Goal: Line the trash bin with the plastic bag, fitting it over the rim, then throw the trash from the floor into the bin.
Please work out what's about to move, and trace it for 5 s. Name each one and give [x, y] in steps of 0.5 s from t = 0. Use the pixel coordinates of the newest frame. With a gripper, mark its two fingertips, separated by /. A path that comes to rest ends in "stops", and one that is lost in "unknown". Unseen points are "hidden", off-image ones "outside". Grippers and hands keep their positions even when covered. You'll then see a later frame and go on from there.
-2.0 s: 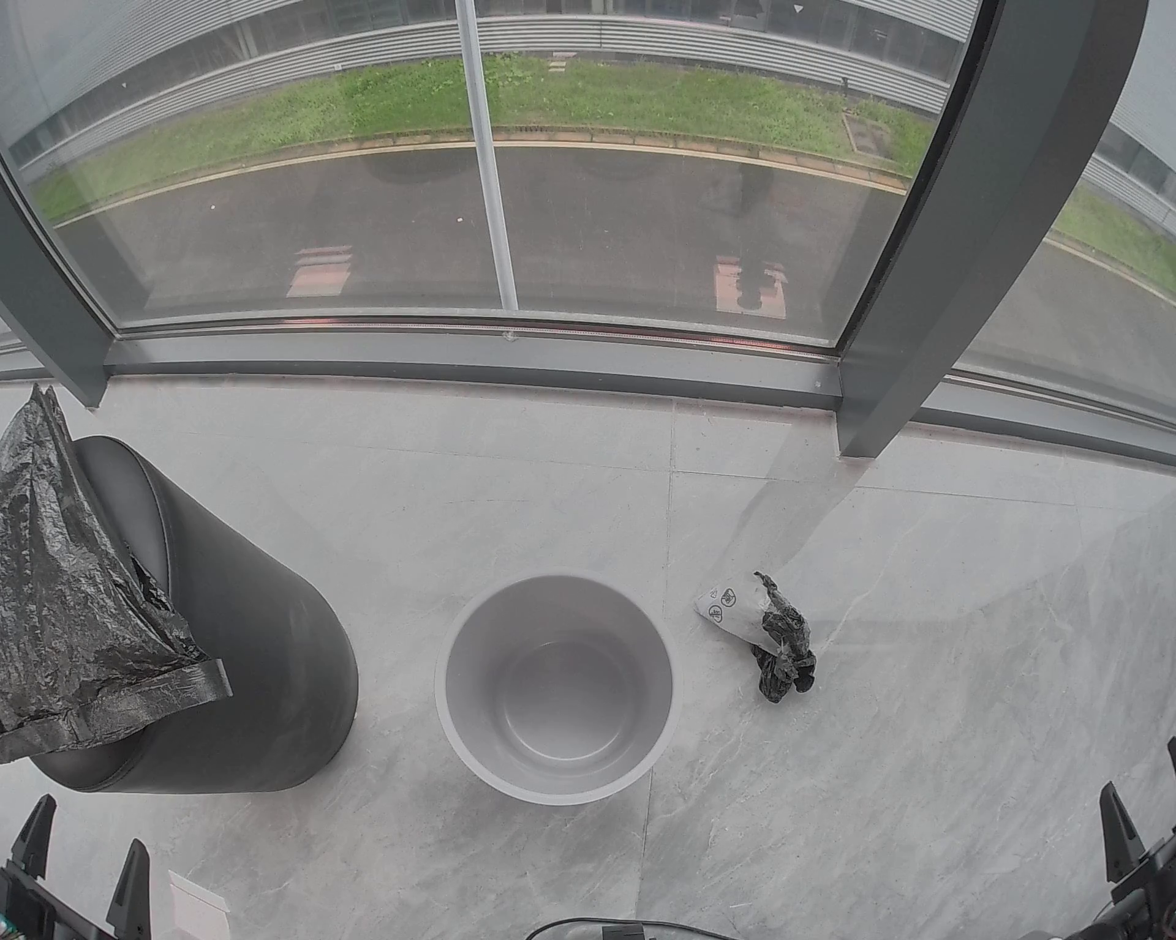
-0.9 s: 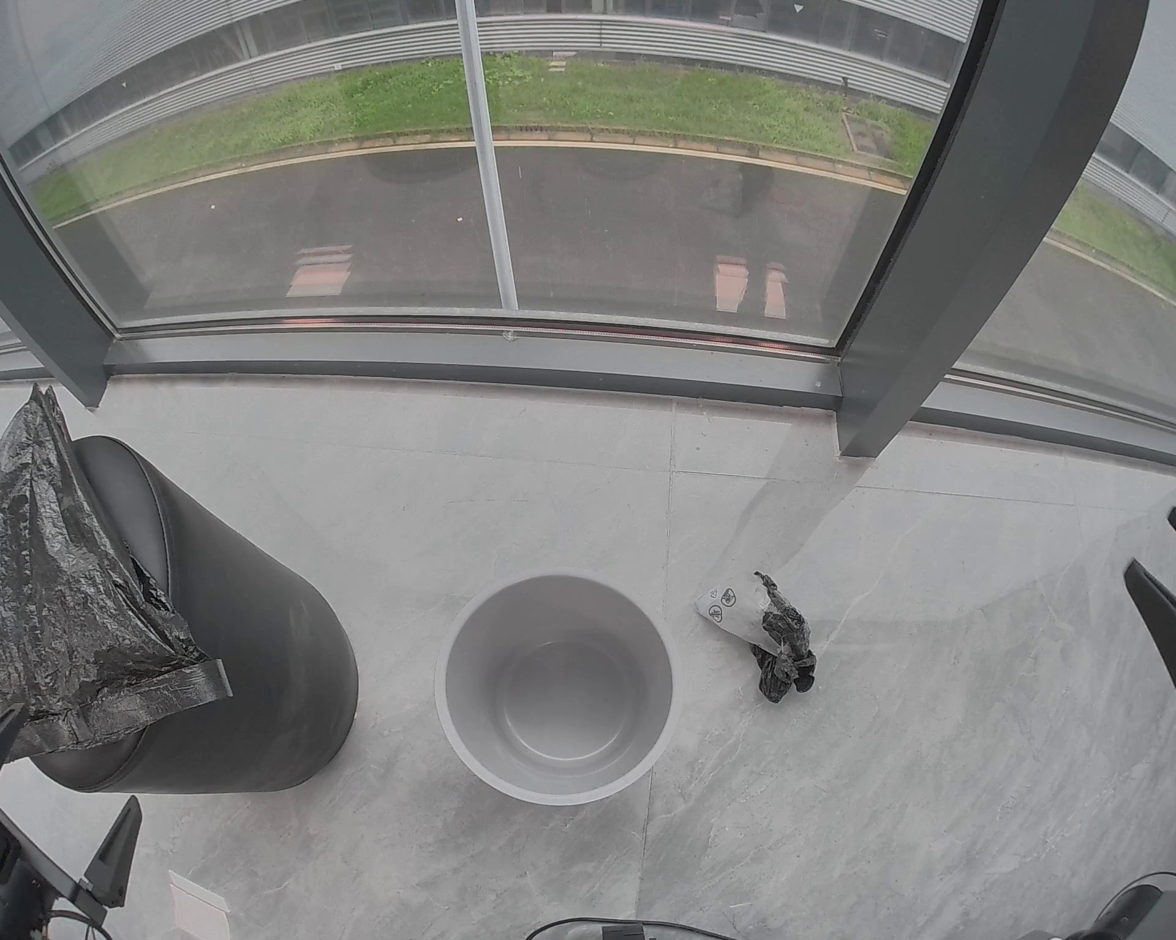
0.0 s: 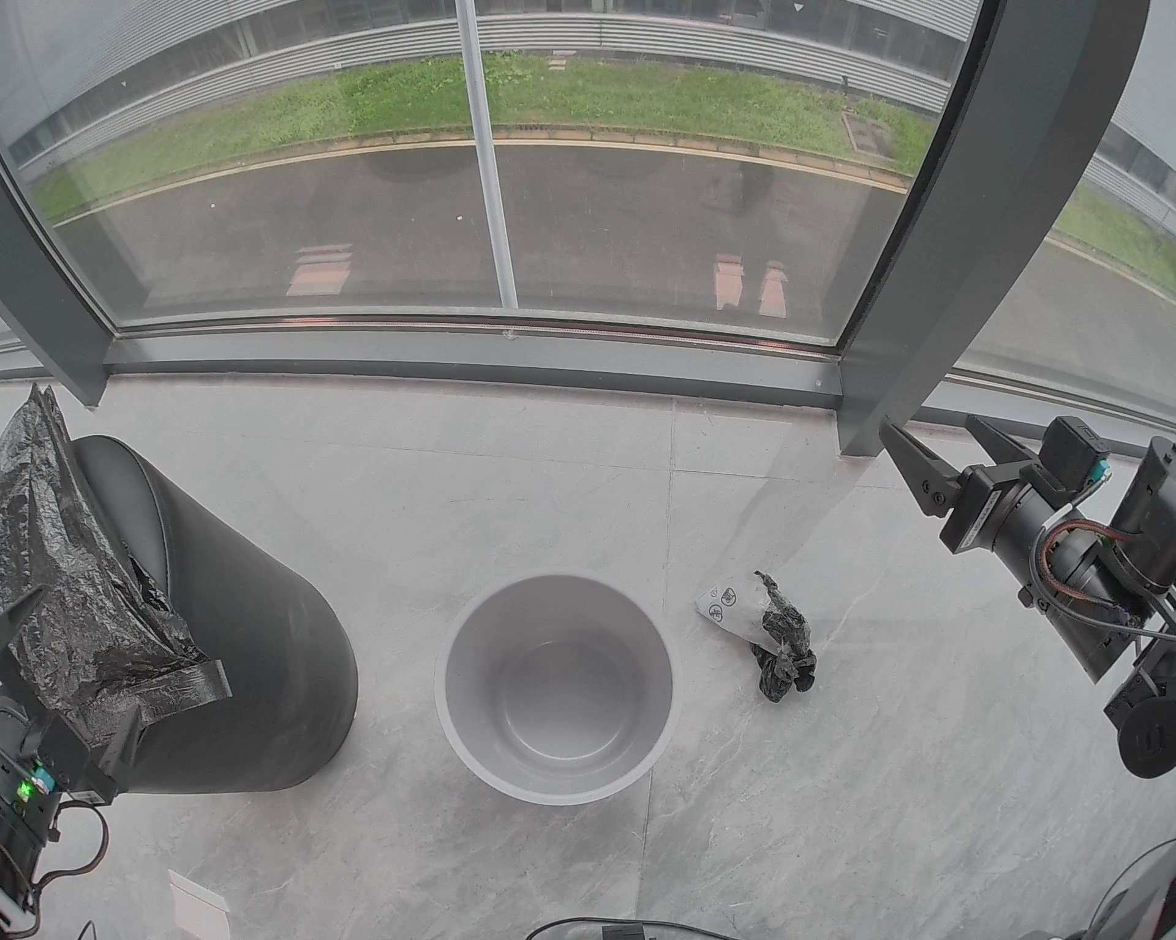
black plastic bag: [77, 606] [77, 606] [77, 605] [77, 604] [77, 602] [76, 598] [74, 593] [80, 567] [107, 547] [150, 538] [209, 488]
robot's left gripper: [55, 594]/[139, 708] [69, 585]/[158, 702] [101, 603]/[183, 721] [109, 577]/[188, 690] [116, 559]/[193, 664] [108, 557]/[181, 654] [140, 609]/[143, 614] [156, 543]/[160, 546] [169, 474]/[171, 471] [142, 468]/[138, 459] [105, 349]/[99, 337]
robot's right gripper: [887, 428]/[967, 425] [883, 433]/[964, 429] [885, 432]/[965, 429] [882, 438]/[962, 435] [885, 437]/[965, 435] [886, 436]/[966, 435] [887, 434]/[965, 435] [885, 439]/[964, 440] [884, 447]/[962, 446] [784, 508]/[870, 504] [603, 623]/[723, 586]

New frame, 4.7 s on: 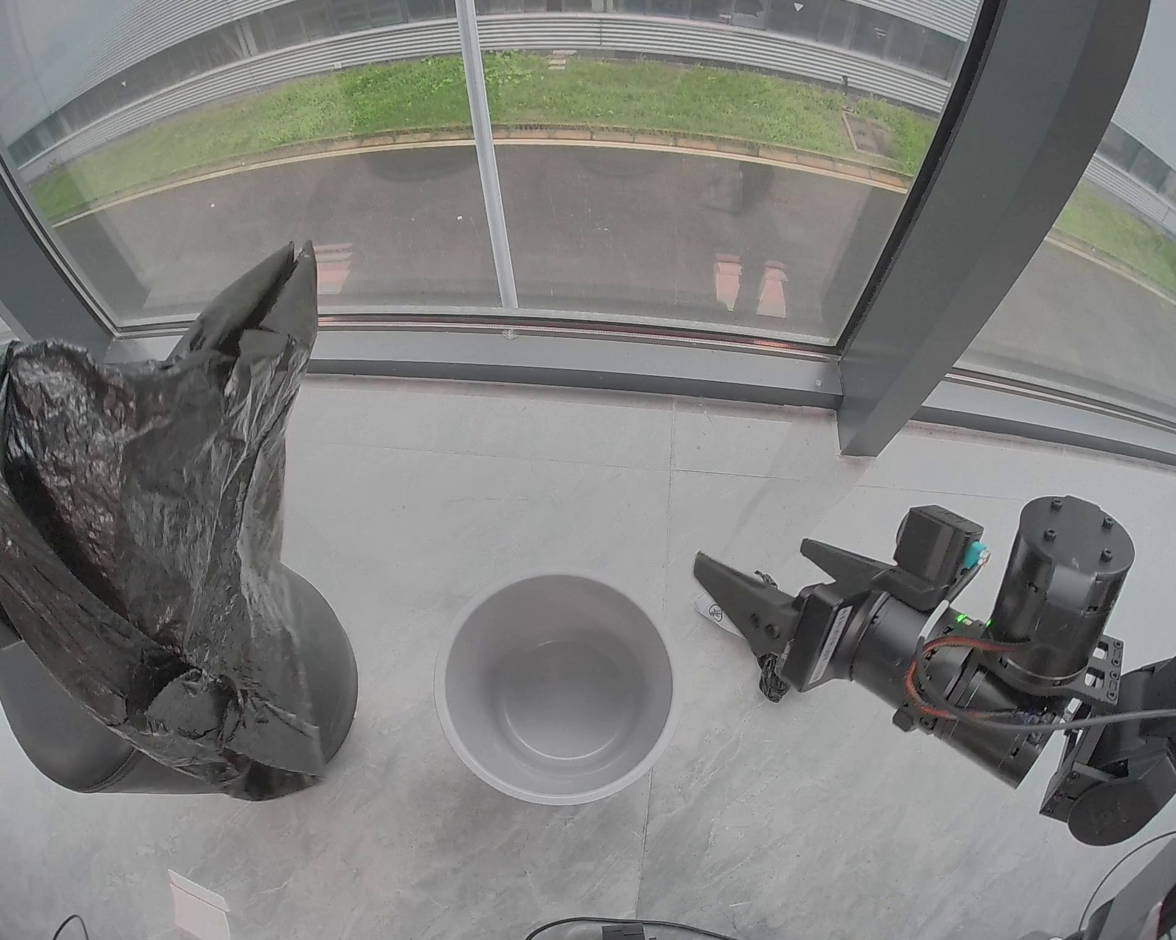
black plastic bag: [169, 532] [235, 459] [246, 448] [257, 436] [290, 468] [337, 529] [385, 591] [443, 716] [525, 767] [557, 800] [557, 786]
robot's left gripper: [109, 423]/[104, 413] [135, 295]/[129, 283] [224, 270]/[219, 258] [216, 279]/[211, 266] [190, 278]/[184, 265] [188, 293]/[181, 279] [278, 542]/[275, 537] [337, 702]/[336, 701] [421, 766]/[422, 766] [472, 820]/[474, 820] [495, 774]/[497, 773]
robot's right gripper: [696, 565]/[798, 550] [551, 673]/[685, 620] [378, 758]/[527, 677] [367, 716]/[501, 650] [383, 666]/[506, 609] [461, 658]/[466, 655] [563, 679]/[568, 676] [640, 840]/[644, 837] [681, 857]/[684, 853] [679, 895]/[682, 891] [627, 806]/[630, 804]

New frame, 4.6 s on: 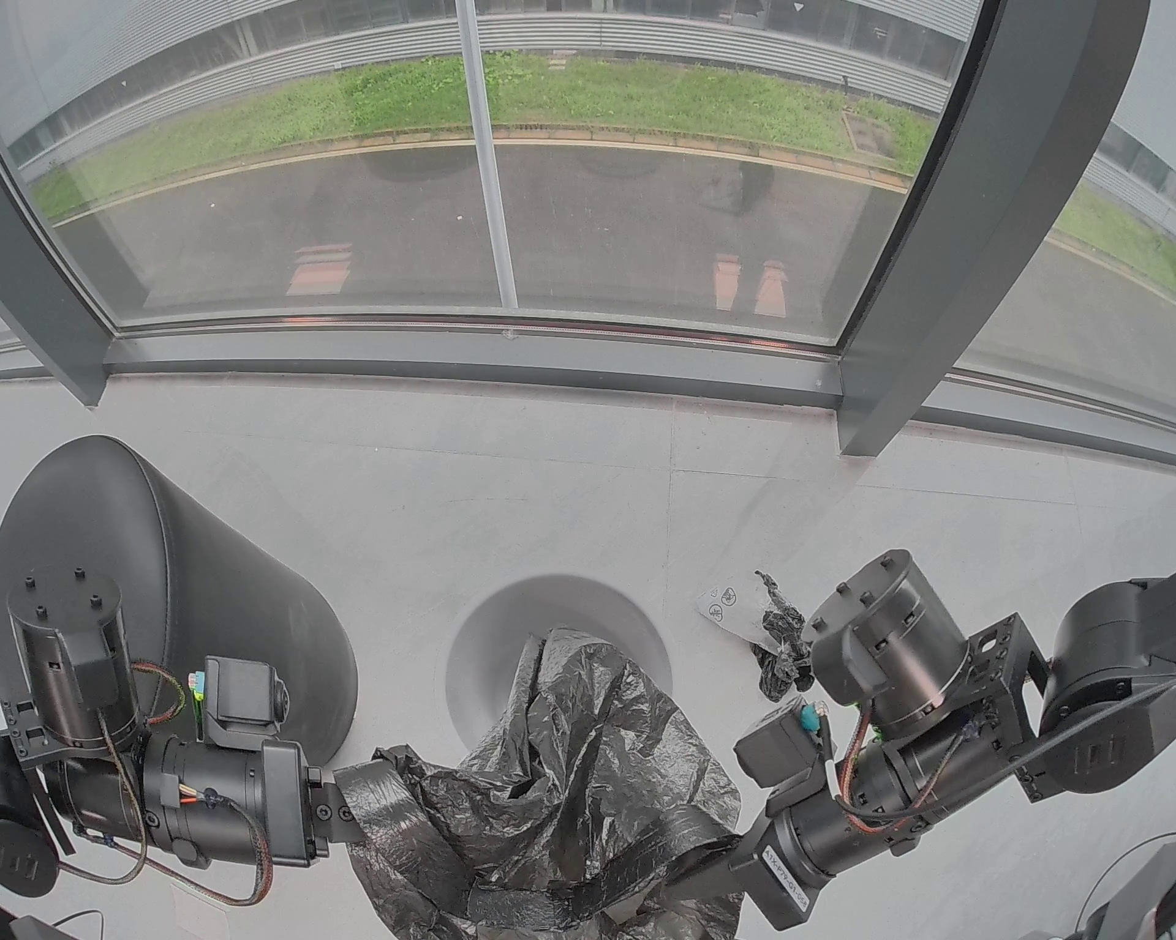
black plastic bag: [560, 808] [556, 781] [552, 754] [540, 717] [533, 685] [543, 699] [556, 718] [562, 712] [568, 706] [574, 701] [579, 696]
robot's left gripper: [476, 822]/[478, 821] [494, 762]/[496, 761] [503, 776]/[505, 774] [494, 732]/[496, 729] [484, 691]/[485, 688] [484, 747]/[486, 746] [509, 788]/[511, 787] [513, 759]/[515, 758] [506, 748]/[508, 747] [496, 732]/[498, 730] [487, 738]/[488, 735]
robot's right gripper: [672, 890]/[674, 886] [631, 797]/[634, 795] [642, 812]/[644, 810] [604, 754]/[607, 753] [606, 734]/[609, 733] [633, 780]/[636, 779] [650, 799]/[653, 797] [674, 765]/[677, 764] [679, 763]/[682, 761] [687, 746]/[690, 746] [666, 662]/[669, 664]

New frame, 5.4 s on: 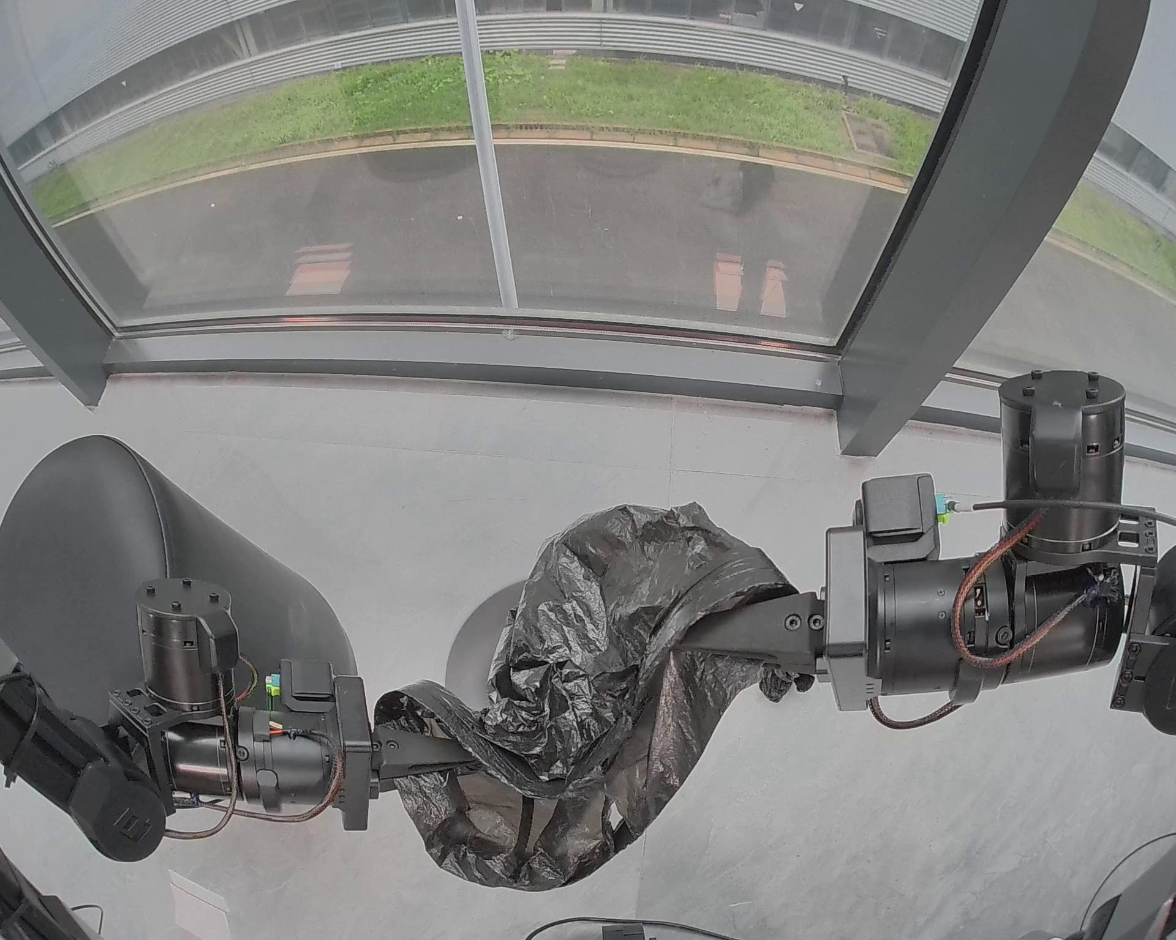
black plastic bag: [586, 698] [603, 757] [606, 808] [577, 764] [535, 709] [529, 709] [531, 718] [538, 728] [553, 735] [539, 721] [532, 719]
robot's left gripper: [485, 765]/[486, 761] [487, 849]/[488, 846] [496, 879]/[497, 876] [518, 829]/[519, 825] [456, 708]/[456, 704] [434, 659]/[434, 655] [430, 654]/[430, 651] [449, 706]/[450, 703] [476, 724]/[477, 721] [475, 715]/[476, 713] [469, 698]/[470, 695]
robot's right gripper: [671, 639]/[673, 641] [732, 706]/[735, 708] [720, 720]/[723, 722] [675, 680]/[678, 682] [639, 656]/[642, 658] [617, 652]/[621, 653] [623, 695]/[626, 696] [662, 752]/[665, 752] [686, 777]/[690, 776] [671, 786]/[747, 758] [597, 776]/[695, 703]

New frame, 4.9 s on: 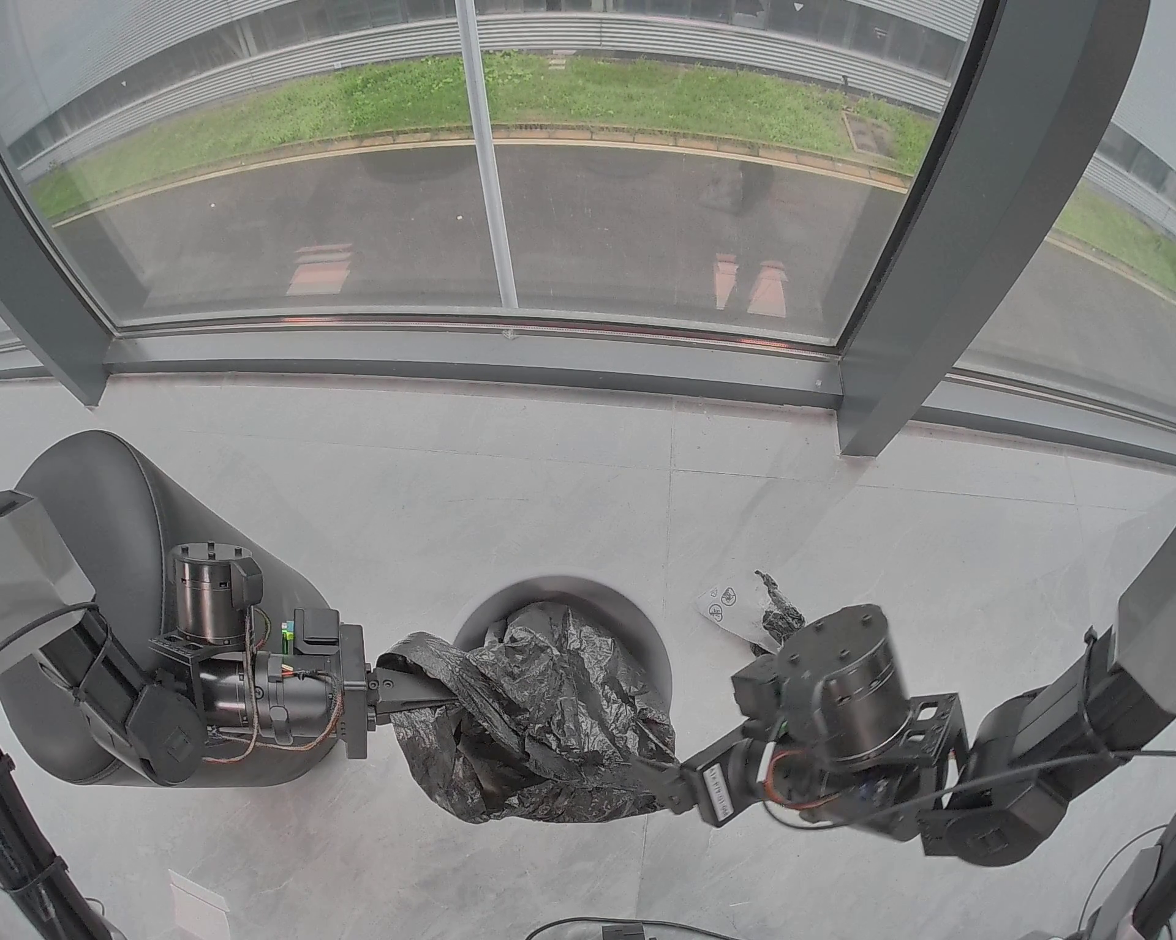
black plastic bag: [533, 720] [528, 719] [526, 718] [532, 717] [543, 714] [552, 707] [557, 693] [555, 680] [551, 672] stops
robot's left gripper: [470, 701]/[471, 698] [472, 695]/[473, 692] [474, 696]/[474, 693] [476, 693]/[478, 691] [488, 696]/[490, 695] [465, 687]/[469, 687] [485, 648]/[489, 649] [479, 644]/[482, 644] [437, 607]/[440, 607] [428, 606]/[431, 606] [428, 624]/[431, 625]
robot's right gripper: [636, 761]/[733, 700] [531, 830]/[620, 748] [559, 750]/[648, 688] [566, 728]/[659, 668] [585, 682]/[679, 627] [612, 649]/[706, 598] [630, 608]/[724, 565] [633, 578]/[726, 541] [633, 573]/[723, 538] [630, 571]/[721, 537] [625, 561]/[716, 529]

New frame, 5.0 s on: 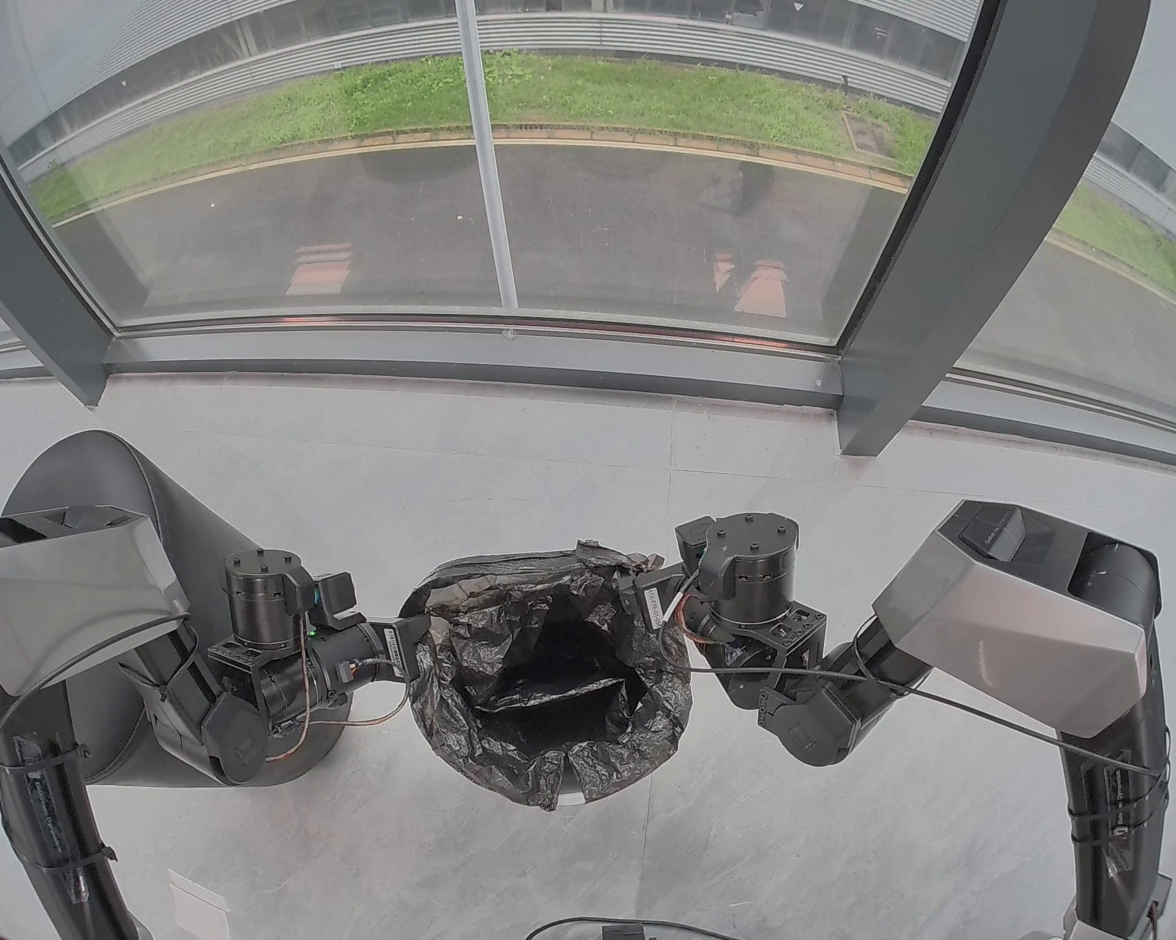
black plastic bag: [549, 670] [551, 670] [551, 672] [551, 674] [553, 677] [562, 683] [571, 689] [571, 692] stops
gray round trash bin: [557, 688] [557, 688] [557, 688] [557, 688] [558, 689] [569, 695] [579, 705] [576, 709] stops
robot's left gripper: [428, 624]/[431, 625] [384, 614]/[451, 615] [360, 606]/[440, 616] [354, 617]/[431, 626] [360, 638]/[432, 637] [385, 659]/[456, 657] [390, 662]/[459, 659] [389, 662]/[458, 659] [386, 651]/[455, 647] [379, 631]/[450, 627] [375, 610]/[450, 606]
robot's right gripper: [625, 561]/[716, 529] [626, 567]/[716, 534] [625, 568]/[716, 536] [631, 570]/[720, 539] [634, 573]/[722, 542] [636, 576]/[724, 544] [640, 575]/[727, 545] [654, 578]/[738, 550] [651, 567]/[737, 542] [646, 571]/[734, 548] [613, 573]/[708, 550]

